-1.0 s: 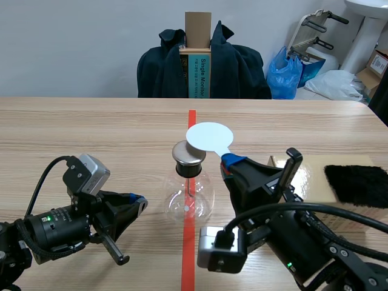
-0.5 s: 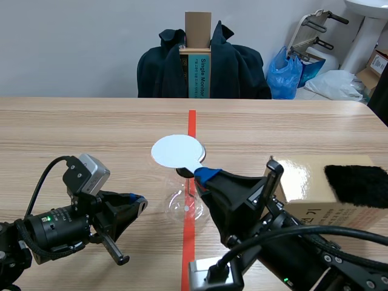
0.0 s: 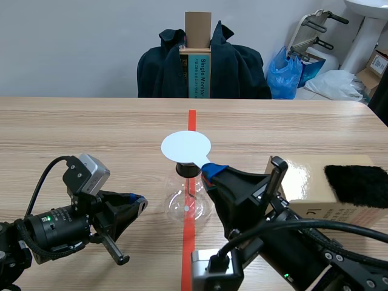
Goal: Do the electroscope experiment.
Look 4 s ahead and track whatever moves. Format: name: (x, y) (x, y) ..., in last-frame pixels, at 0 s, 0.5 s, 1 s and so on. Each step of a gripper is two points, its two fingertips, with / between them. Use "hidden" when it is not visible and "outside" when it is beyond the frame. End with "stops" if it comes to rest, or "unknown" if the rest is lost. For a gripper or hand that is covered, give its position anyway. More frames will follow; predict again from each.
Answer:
white plastic paddle with red-taped handle: (191, 154) (255, 132) (291, 161) (305, 183) (305, 194) stops
robot's left gripper: (144, 202)/(144, 202) (144, 202)/(144, 202) (144, 202)/(144, 202) (131, 201)/(131, 201) (95, 184)/(129, 243) (93, 180)/(131, 245) stops
robot's right gripper: (205, 172)/(205, 172) (260, 149)/(260, 148) (301, 172)/(302, 171) (313, 206)/(314, 205) (310, 215)/(311, 215) (312, 226)/(351, 183) (366, 258)/outside (317, 133)/outside (278, 151)/(348, 94)

